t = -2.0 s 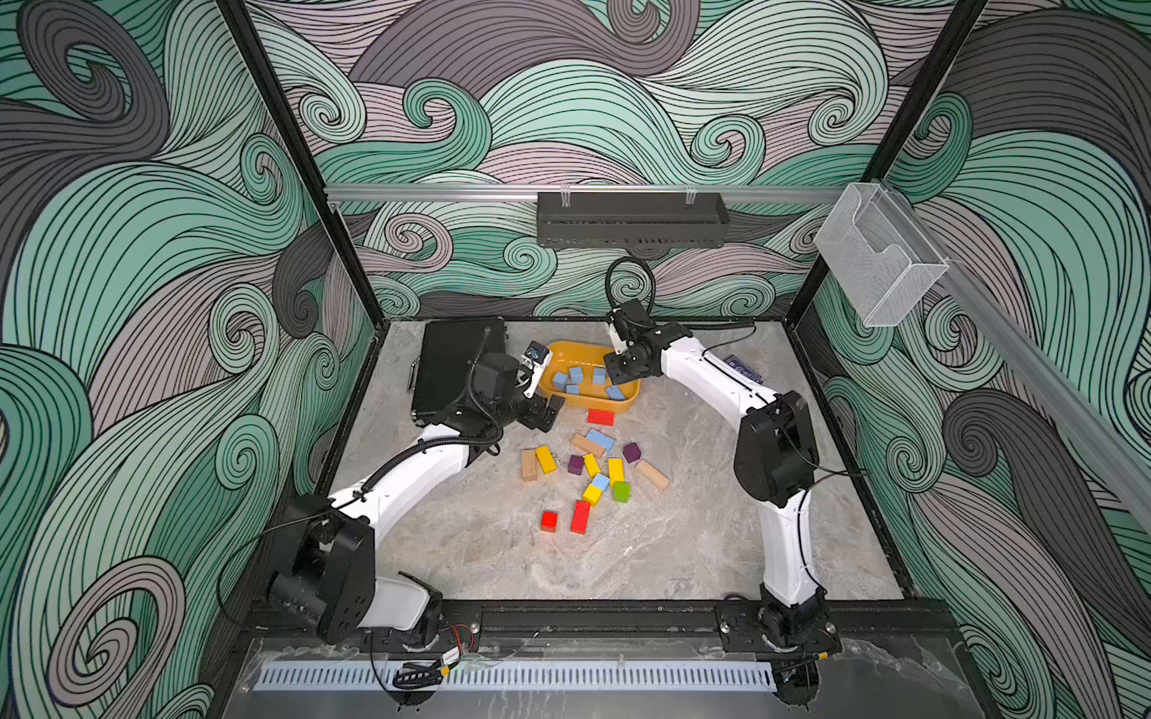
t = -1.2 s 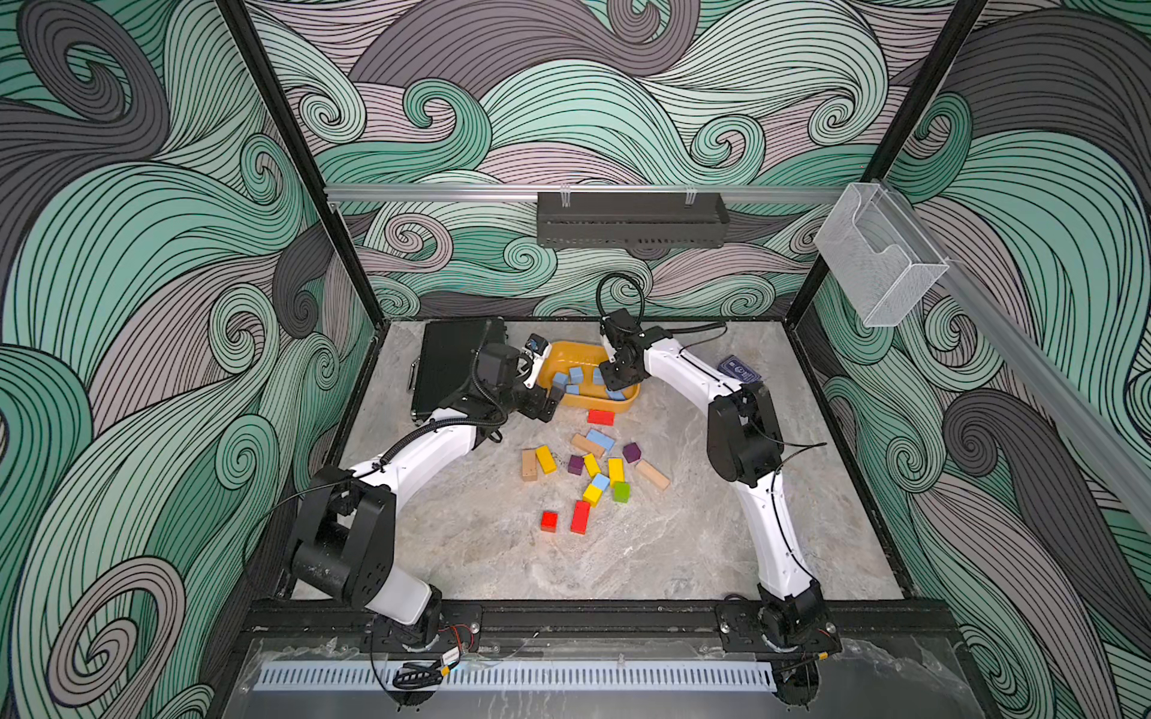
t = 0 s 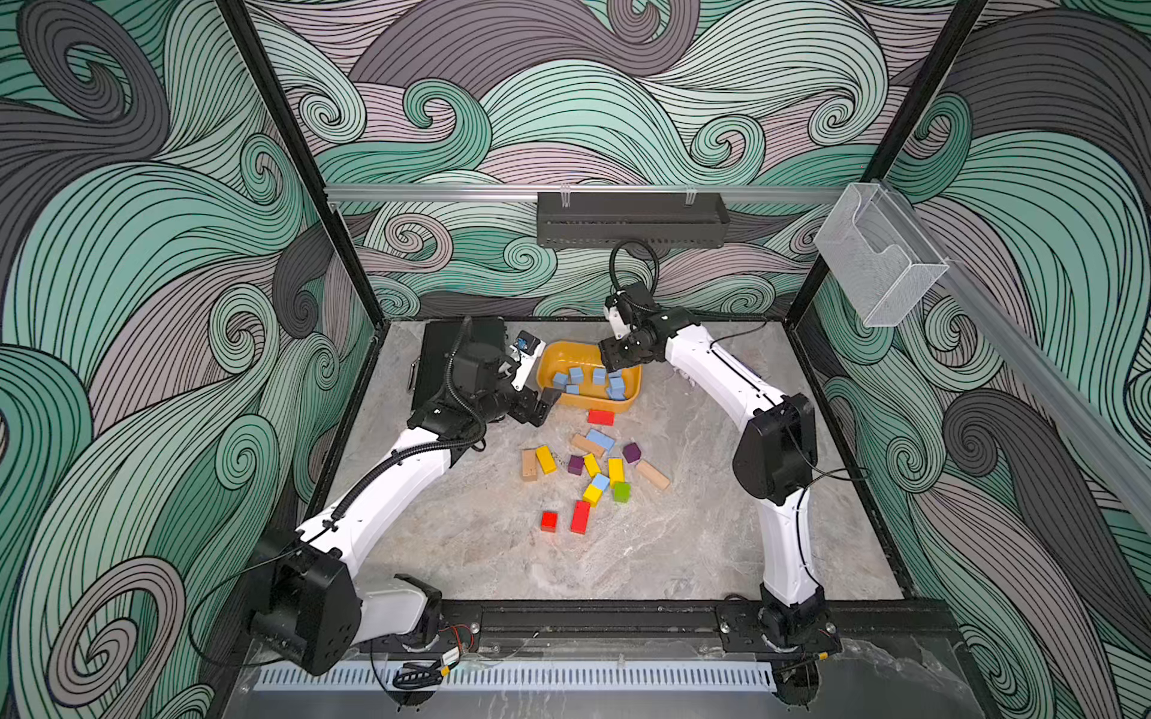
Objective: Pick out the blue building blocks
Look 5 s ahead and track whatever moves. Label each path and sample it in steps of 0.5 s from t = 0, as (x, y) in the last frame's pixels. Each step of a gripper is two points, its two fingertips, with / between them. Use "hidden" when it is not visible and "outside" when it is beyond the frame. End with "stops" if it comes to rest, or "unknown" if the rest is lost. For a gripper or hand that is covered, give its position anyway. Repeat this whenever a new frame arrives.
robot's left gripper: (521, 368)/(559, 392) (518, 383)/(555, 406) (517, 386)/(554, 408) (517, 389)/(554, 411) (517, 389)/(554, 411) (519, 383)/(556, 408) (517, 402)/(552, 430) (518, 425)/(551, 453) (520, 436)/(552, 464) stops
robot's right gripper: (604, 361)/(630, 353) (596, 382)/(625, 375) (593, 386)/(623, 381) (578, 382)/(607, 381) (571, 384)/(600, 385) (582, 383)/(610, 380) (594, 423)/(620, 411) (602, 437)/(626, 423) (605, 445)/(626, 432) (607, 454)/(627, 441) (598, 444)/(616, 432)

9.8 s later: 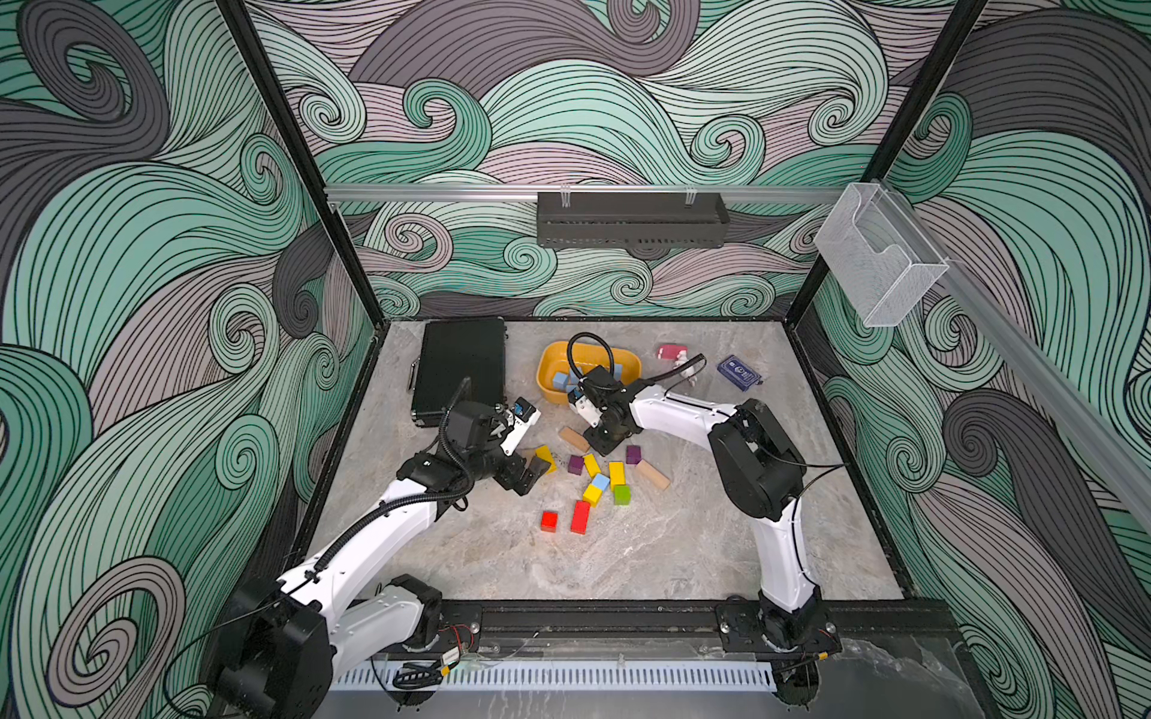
robot's left gripper: (516, 437)/(548, 466) (510, 426)/(545, 454) (502, 397)/(542, 422) (509, 387)/(548, 412) stops
robot's right gripper: (597, 446)/(605, 439) (595, 437)/(604, 430) (588, 415)/(598, 408) (595, 378)/(605, 374) (602, 376)/(612, 373) (585, 372)/(595, 369) (581, 376)/(591, 374) (589, 379)/(599, 377) (582, 380)/(600, 377) (578, 368)/(599, 365) (584, 368)/(614, 362)

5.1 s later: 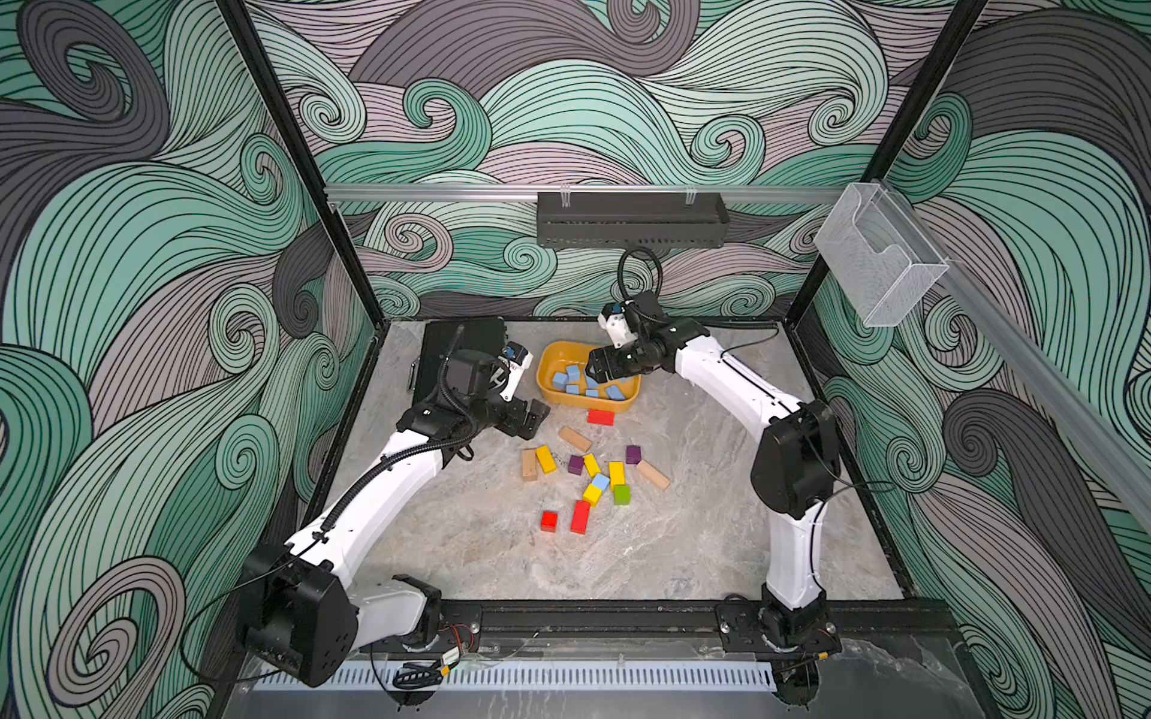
robot's left gripper: (508, 391)/(547, 410) (524, 405)/(562, 426) (550, 431)/(587, 456) (566, 460)/(601, 483) (578, 466)/(612, 488) (587, 467)/(616, 484) (591, 474)/(610, 486) (593, 476)/(610, 487) stops
robot's right gripper: (587, 372)/(619, 364) (613, 397)/(651, 386) (641, 446)/(680, 436) (653, 479)/(690, 475) (657, 488)/(694, 487) stops

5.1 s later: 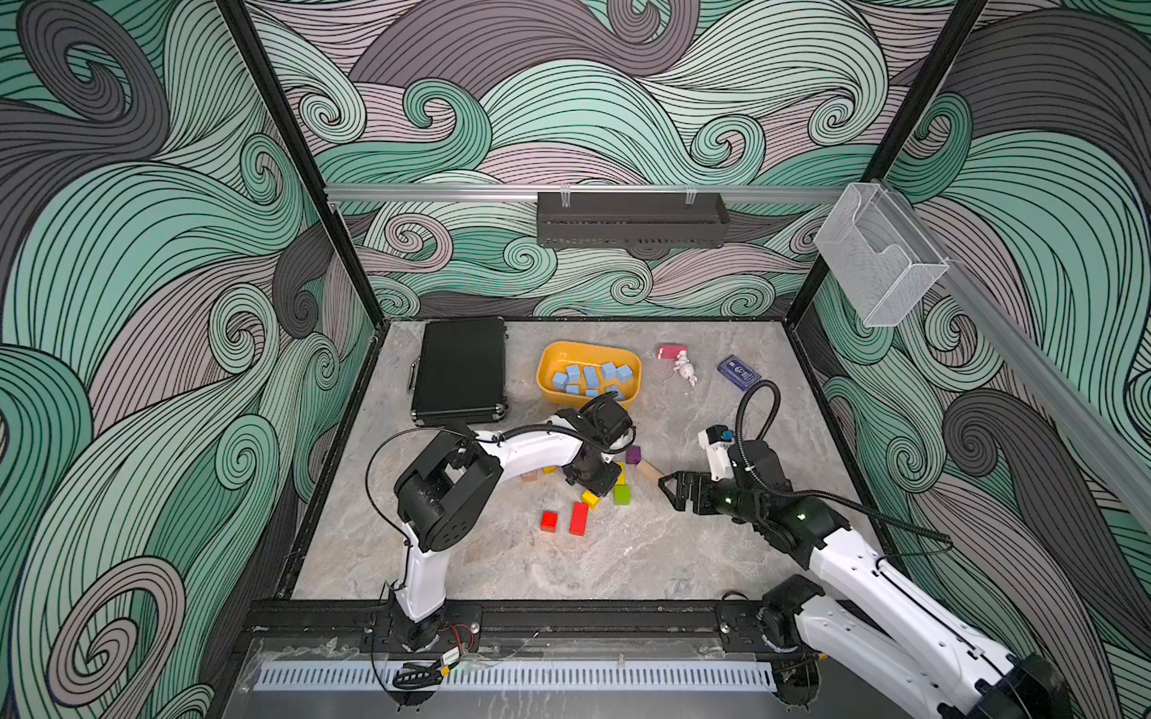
robot's left gripper: (594, 483)/(605, 490) (590, 470)/(602, 477) (596, 409)/(608, 416) (583, 373)/(596, 378) (581, 358)/(592, 362) (589, 355)/(599, 359) (586, 360)/(596, 364) (581, 360)/(591, 363) (576, 356)/(588, 360) (570, 356)/(592, 363) (563, 341)/(595, 350)
robot's right gripper: (659, 482)/(696, 483) (657, 470)/(693, 469) (653, 443)/(691, 442) (649, 407)/(686, 410) (641, 399)/(676, 403) stops

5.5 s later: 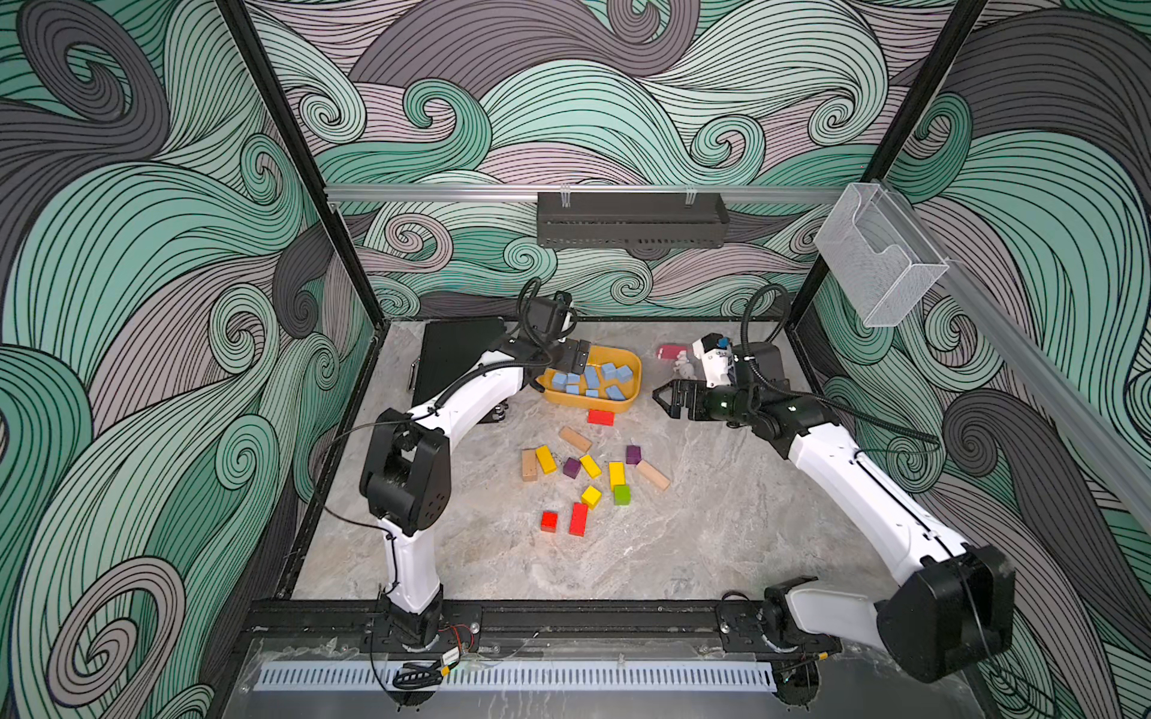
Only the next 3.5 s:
robot's left gripper: (542, 341)/(582, 351) (479, 372)/(525, 381) (437, 406)/(483, 410) (415, 424)/(460, 420) (417, 414)/(461, 410) (409, 411)/(453, 404) (418, 414)/(461, 409) (418, 414)/(461, 409)
robot's right gripper: (654, 394)/(690, 396) (695, 397)/(740, 400) (730, 410)/(780, 422) (729, 415)/(777, 425) (725, 410)/(771, 416) (719, 411)/(764, 414) stops

